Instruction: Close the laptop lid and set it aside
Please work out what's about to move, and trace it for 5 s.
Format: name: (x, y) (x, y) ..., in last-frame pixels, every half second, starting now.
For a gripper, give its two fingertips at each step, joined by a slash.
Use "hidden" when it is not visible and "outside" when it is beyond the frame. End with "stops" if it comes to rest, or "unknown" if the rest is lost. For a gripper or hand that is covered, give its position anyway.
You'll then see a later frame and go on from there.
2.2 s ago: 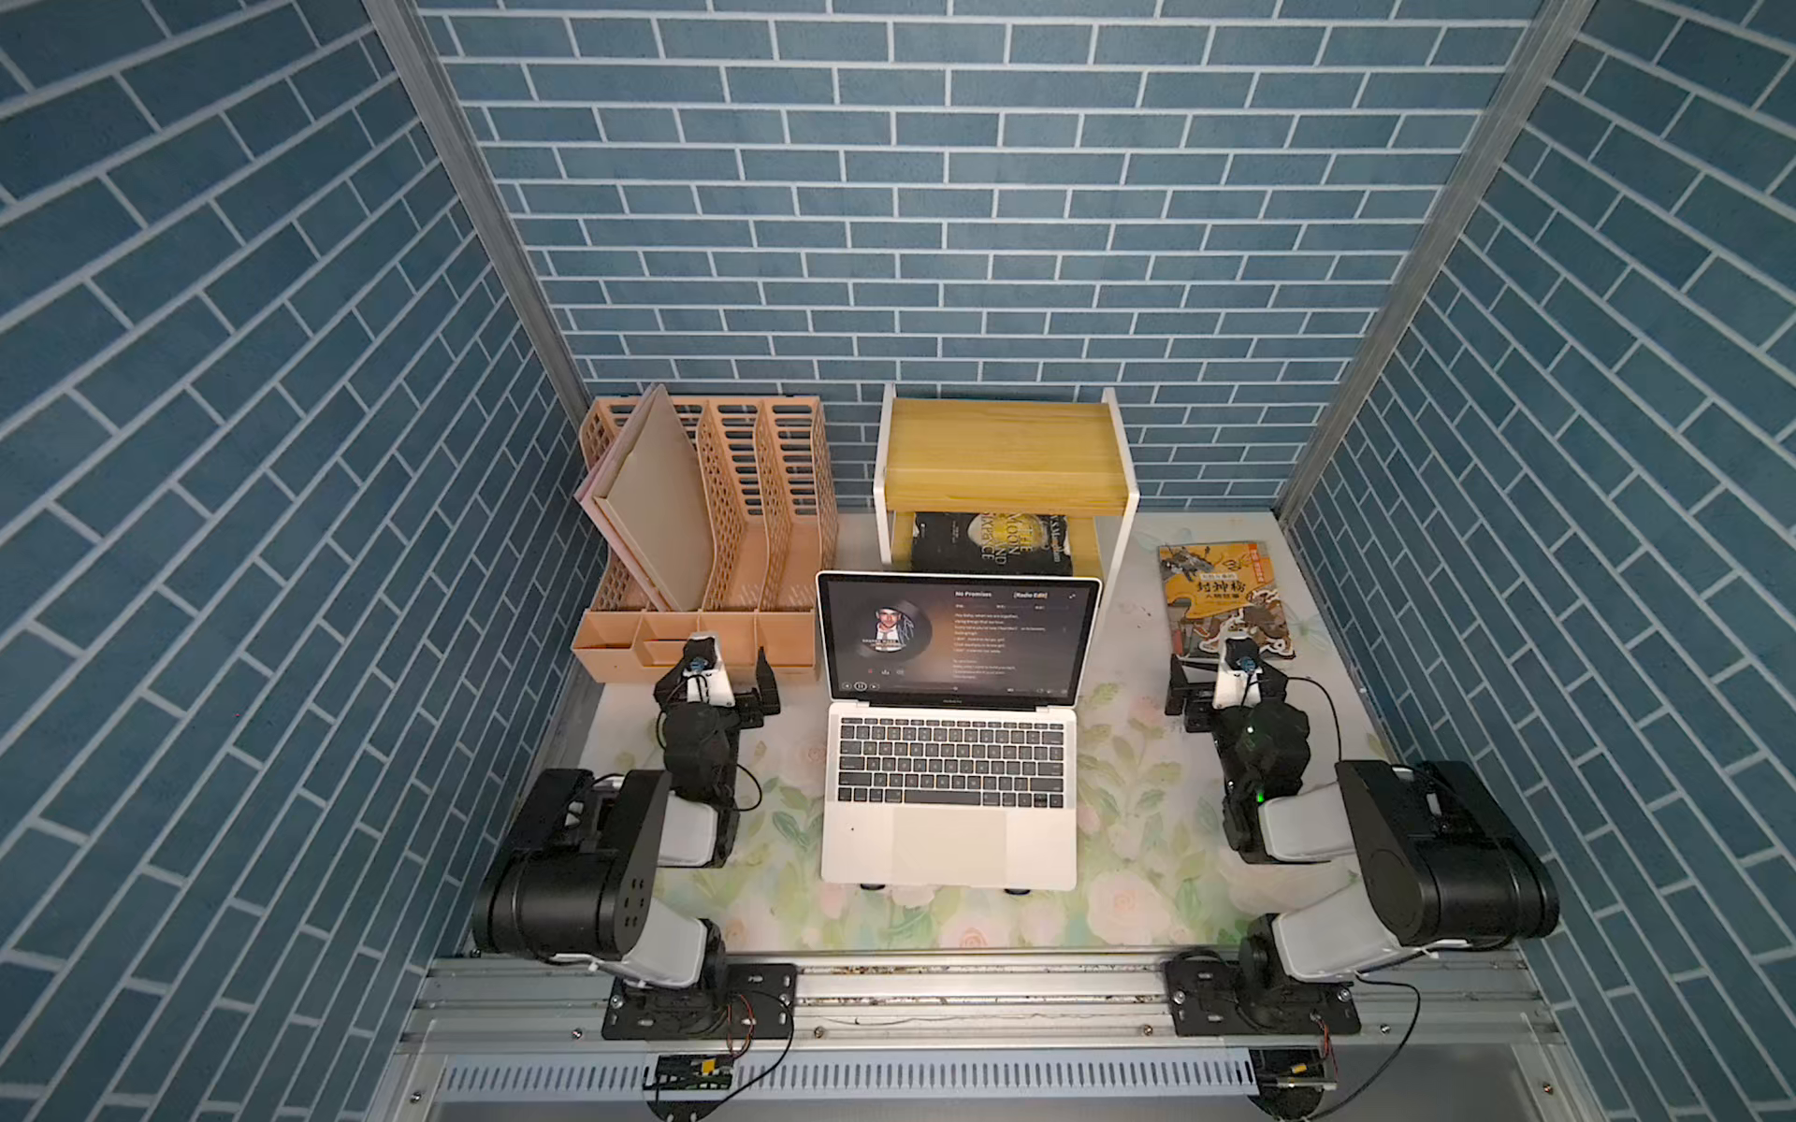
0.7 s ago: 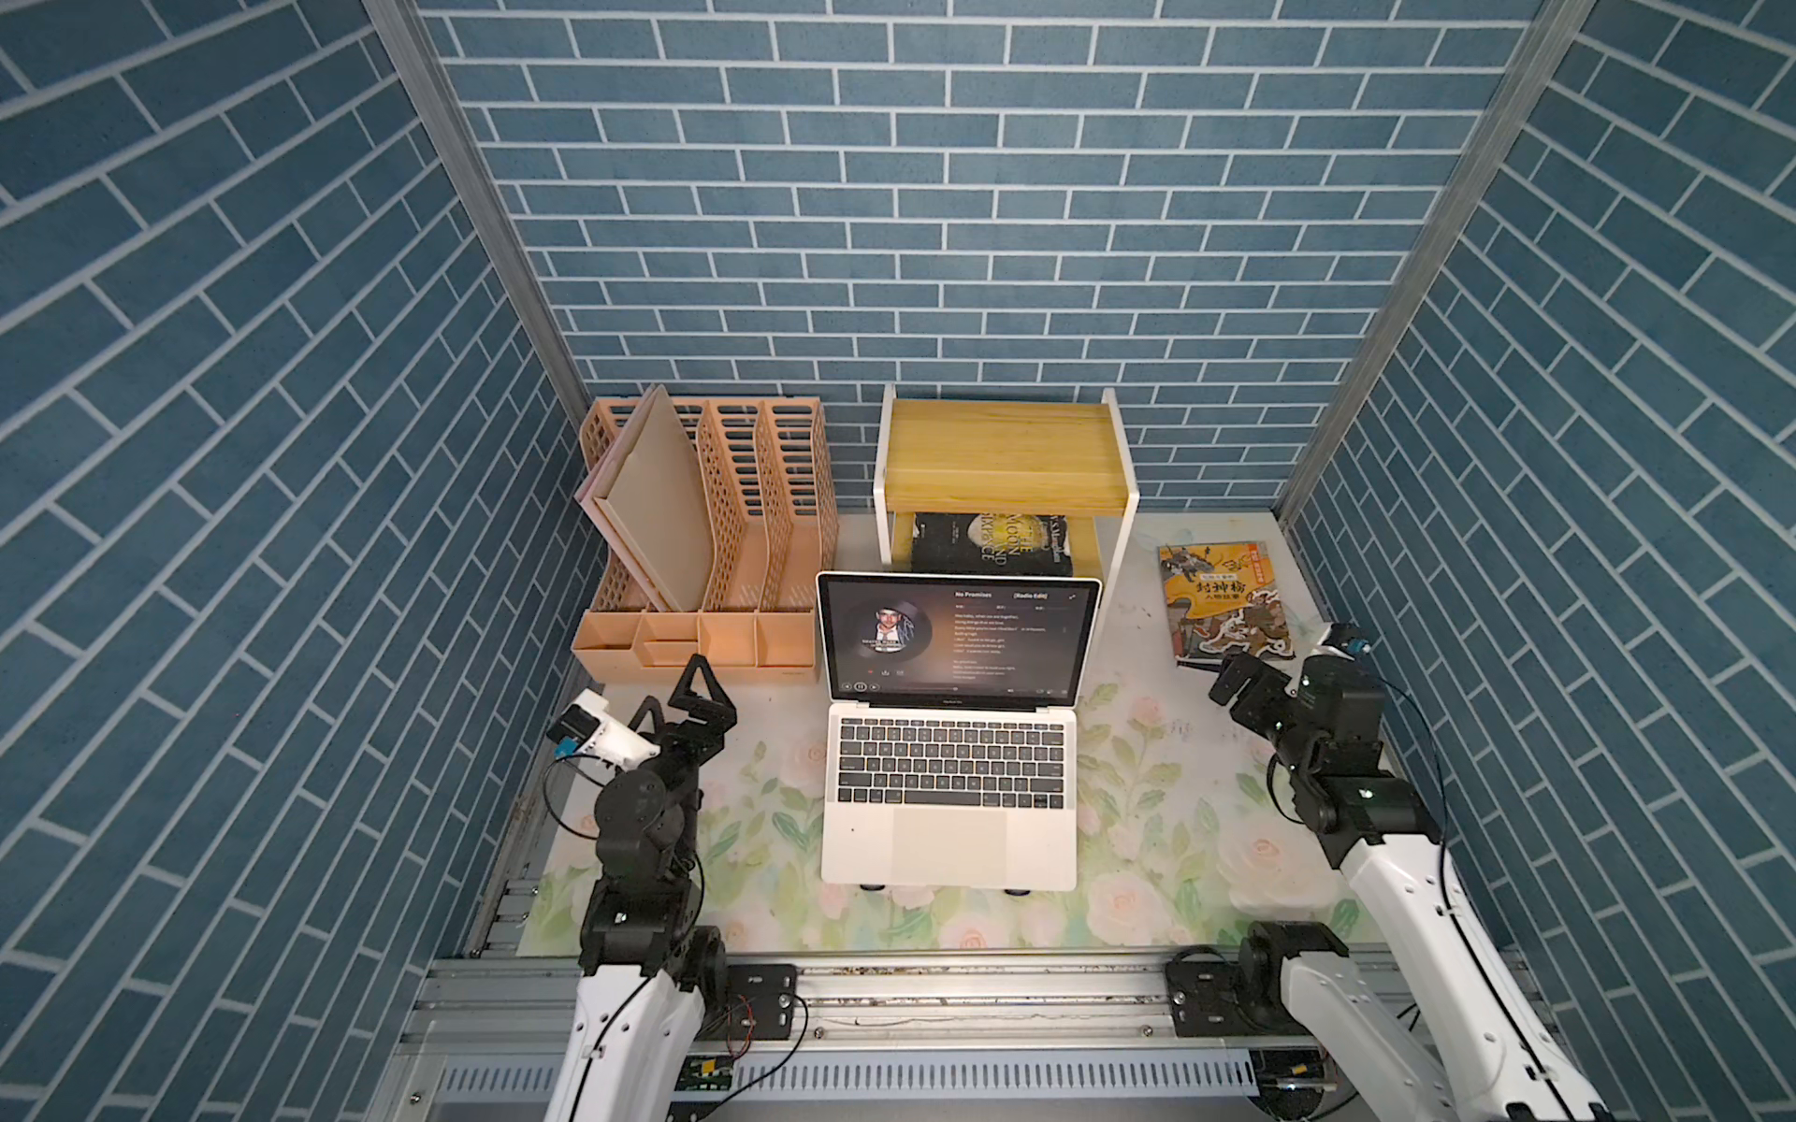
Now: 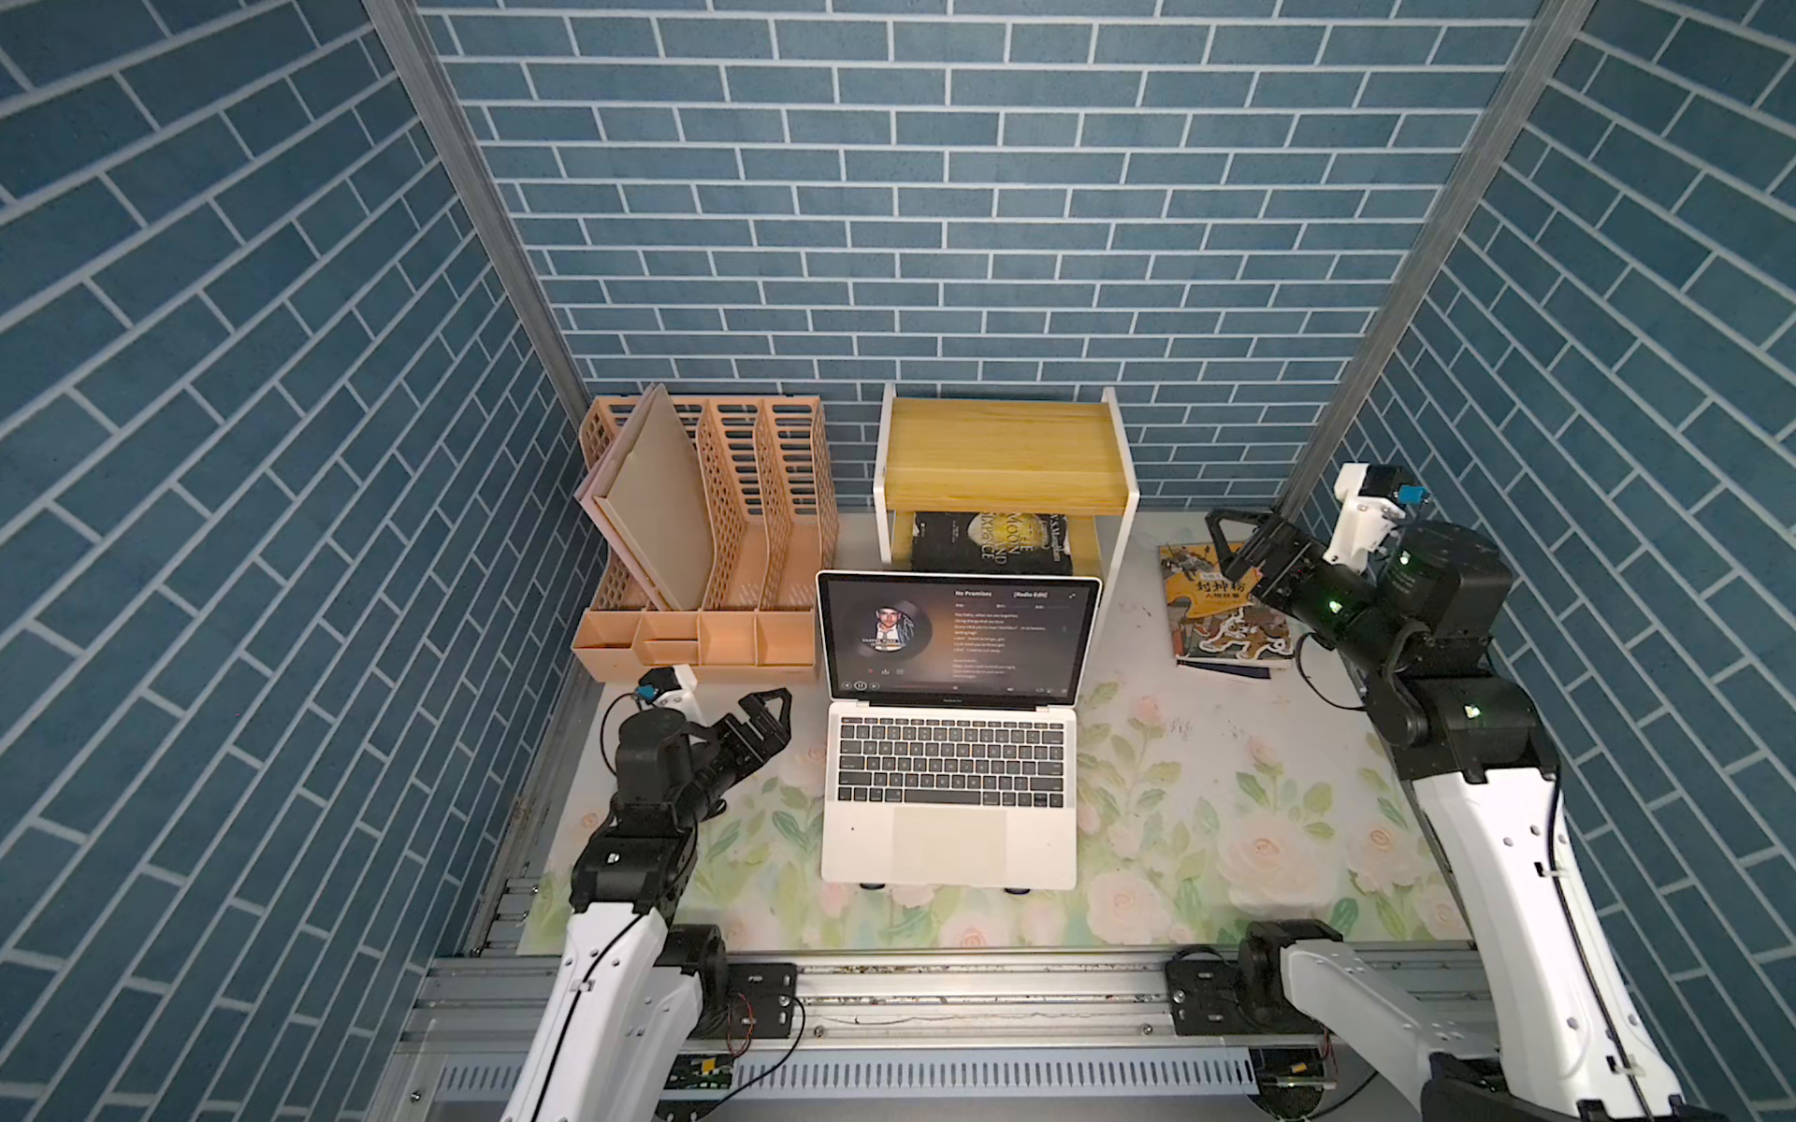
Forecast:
silver laptop: (954, 726) (954, 726) (954, 726) (954, 730) (953, 738) (951, 759) (951, 790) stops
robot's left gripper: (737, 728)/(787, 693) (740, 744)/(785, 710) (731, 755)/(777, 714) (724, 760)/(770, 715) (700, 759)/(746, 707) (693, 743)/(737, 690) (686, 741)/(731, 688) (677, 744)/(727, 691) (687, 745)/(739, 696) (738, 749)/(788, 713) (753, 758)/(799, 722)
robot's right gripper: (1210, 514)/(1262, 543) (1049, 496)/(1101, 500) (1012, 527)/(1021, 525) (1004, 558)/(1011, 556) (991, 576)/(997, 574) (985, 609)/(991, 606) (966, 698)/(975, 692) (956, 772)/(966, 762) (938, 804)/(948, 794) (932, 805)/(942, 798) (955, 788)/(962, 784)

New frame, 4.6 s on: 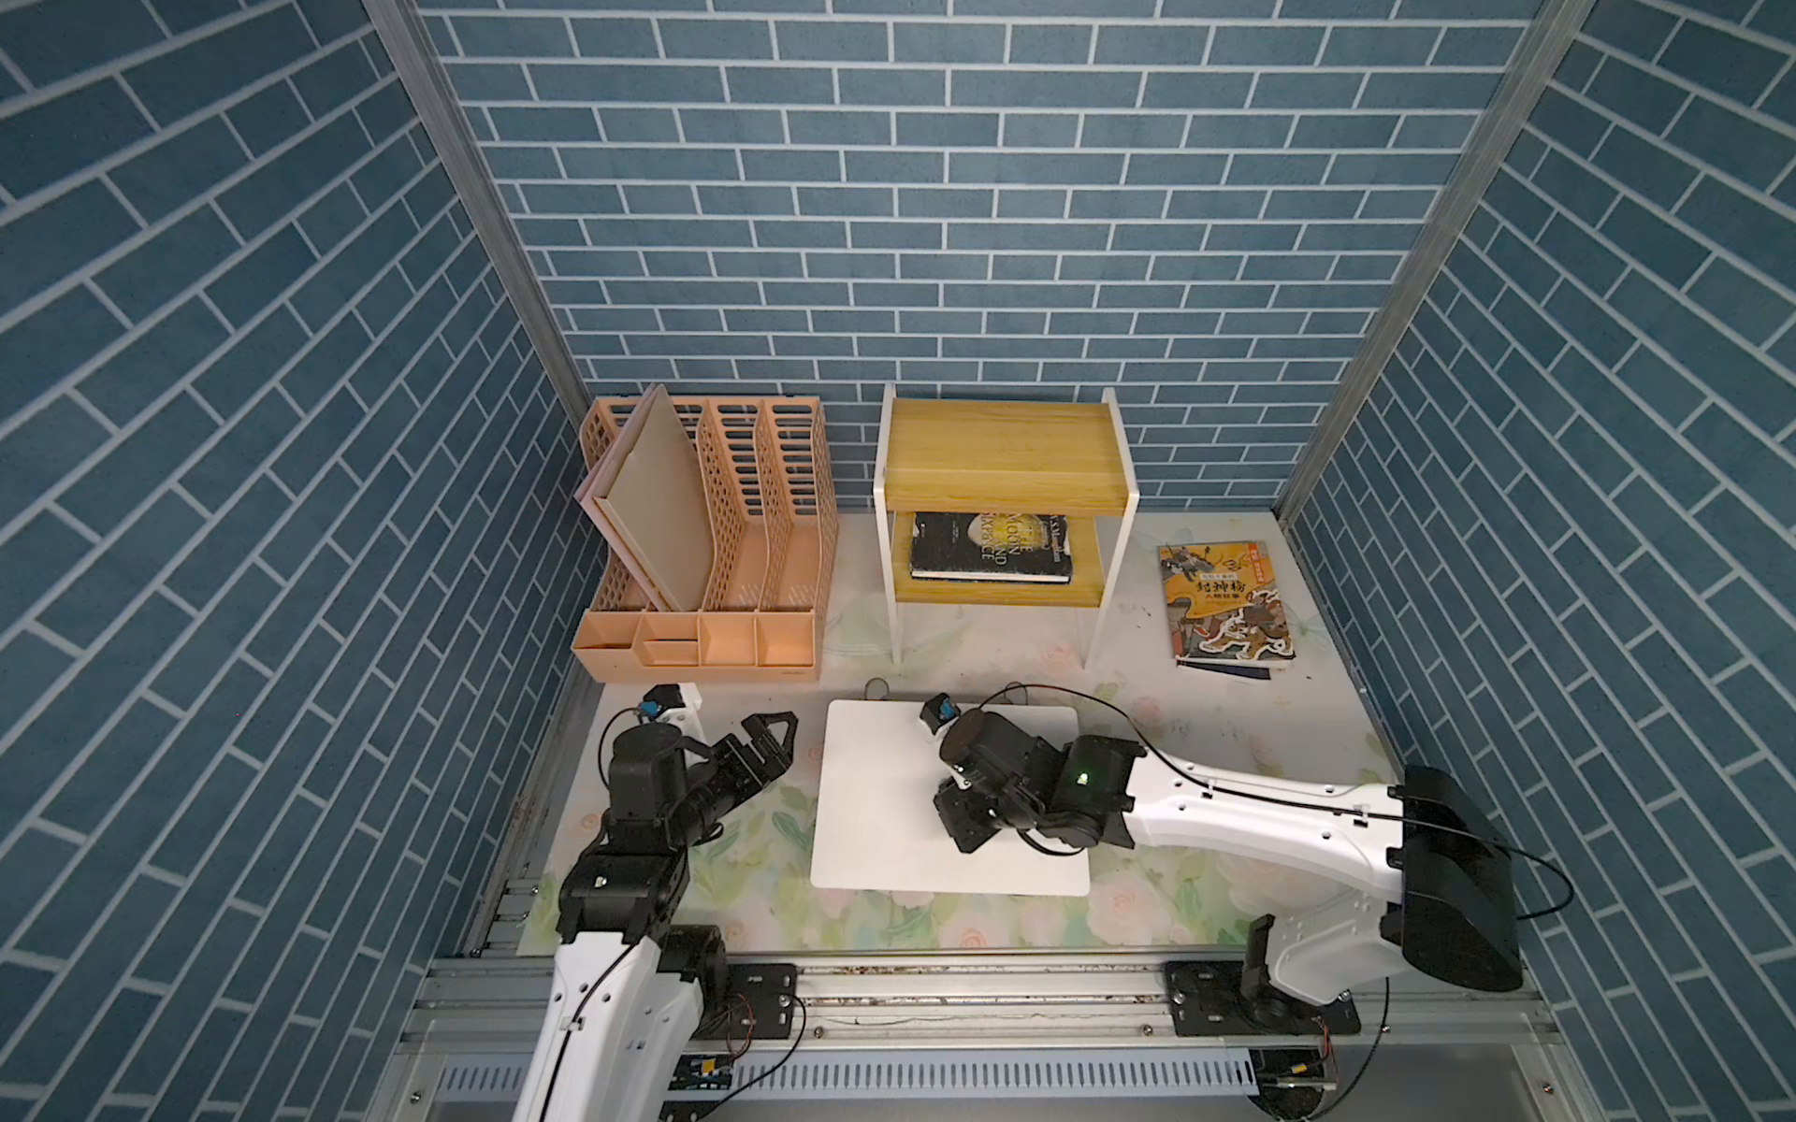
robot's left gripper: (744, 753)/(794, 717) (758, 756)/(803, 722) (799, 761)/(847, 736) (799, 767)/(846, 739) (790, 760)/(836, 733) (799, 759)/(843, 734) (813, 765)/(854, 741) (835, 779)/(875, 754) stops
robot's right gripper: (938, 803)/(947, 797) (959, 784)/(965, 780) (983, 776)/(987, 774) (998, 787)/(1004, 785) (1050, 757)/(1108, 755) (1054, 763)/(1103, 764) (1034, 793)/(1065, 789) (1037, 801)/(1056, 798) (1044, 798)/(1054, 795) (1040, 794)/(1047, 790) (1033, 788)/(1039, 782)

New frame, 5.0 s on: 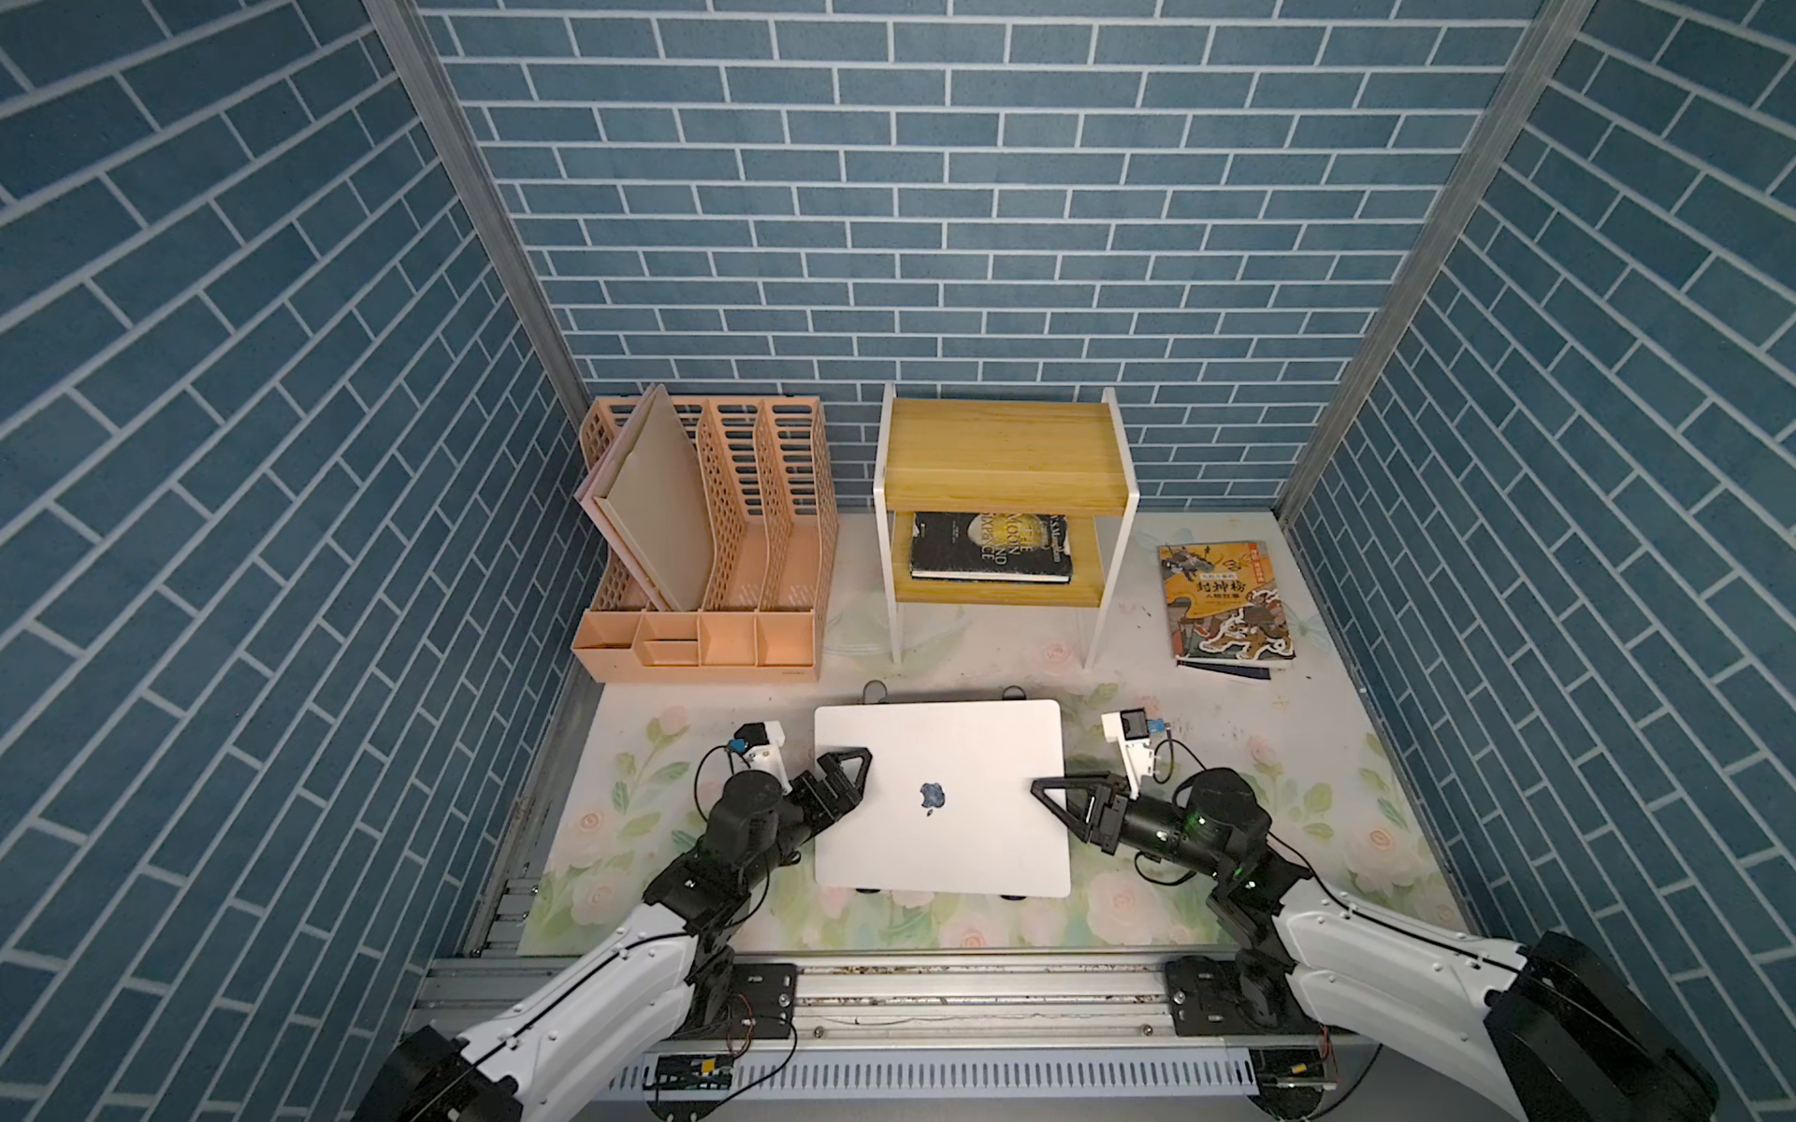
silver laptop: (940, 797) (940, 802) (937, 802) (934, 802) (944, 798) (962, 750) (986, 663) (1030, 562) (1058, 495) (1041, 474) (1022, 466)
robot's left gripper: (829, 783)/(869, 754) (829, 784)/(871, 755) (825, 785)/(866, 755) (814, 776)/(857, 746) (776, 731)/(822, 702) (747, 724)/(796, 696) (715, 719)/(765, 692) (725, 688)/(783, 672) (726, 681)/(788, 673) (721, 683)/(782, 675) (709, 685)/(771, 674)
robot's right gripper: (1033, 788)/(1039, 782) (1017, 787)/(1022, 783) (1013, 787)/(1016, 784) (1010, 786)/(1013, 784) (1020, 783)/(1022, 781) (1050, 747)/(1051, 746) (1111, 673)/(1108, 672) (1140, 567)/(1136, 571) (1123, 544)/(1120, 552) (1092, 522)/(1088, 531) (1057, 517)/(1054, 527)

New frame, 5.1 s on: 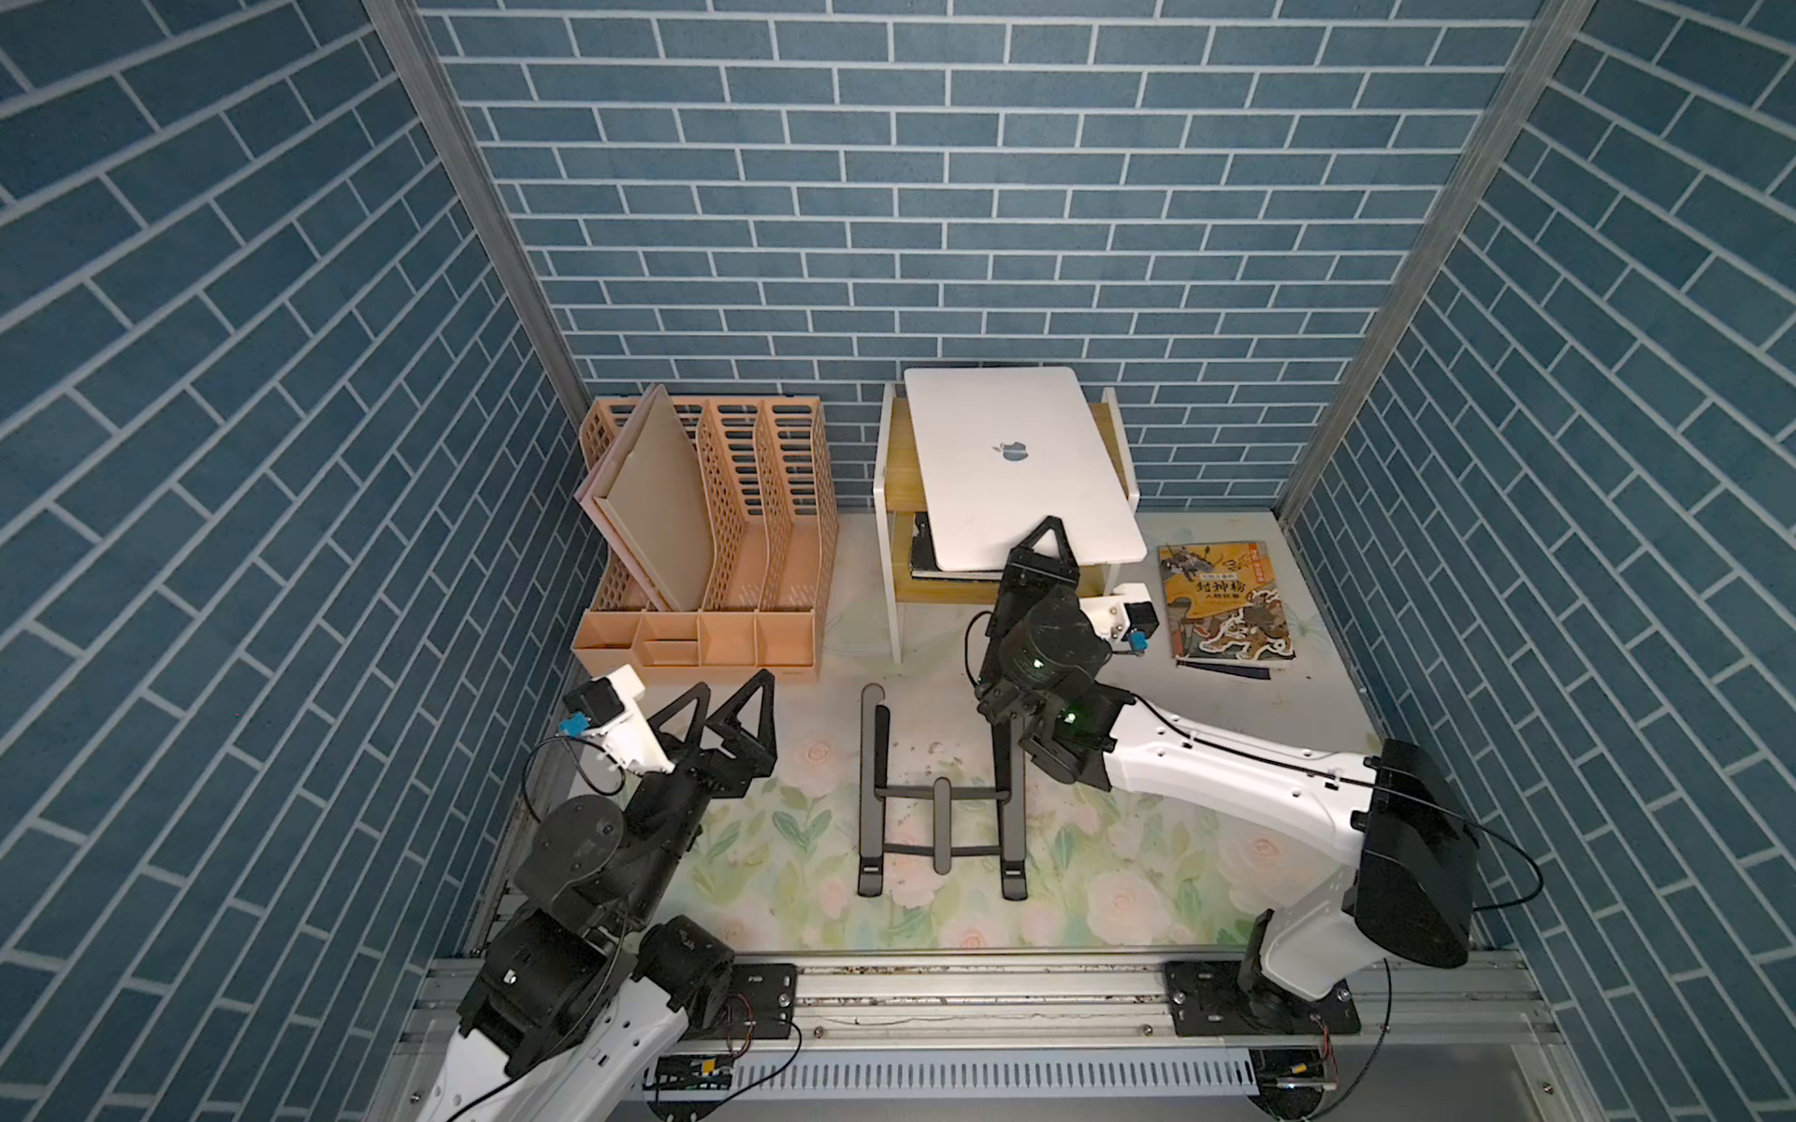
robot's left gripper: (707, 685)/(769, 674) (705, 689)/(767, 676) (702, 690)/(763, 676) (701, 691)/(763, 675) (703, 691)/(765, 675) (709, 689)/(769, 673) (712, 684)/(772, 668) (712, 671)/(782, 652) (652, 712)/(728, 670) (601, 764)/(672, 712) (619, 698)/(689, 659)
robot's right gripper: (1056, 517)/(1053, 526) (1058, 510)/(1050, 531) (1035, 499)/(1029, 529) (1013, 483)/(1011, 529) (1006, 467)/(1007, 519) (1005, 458)/(1010, 521) (1020, 487)/(1041, 549) (1086, 581)/(1118, 616) (1162, 650)/(1241, 670) (1232, 674)/(1313, 706) (1217, 669)/(1292, 692)

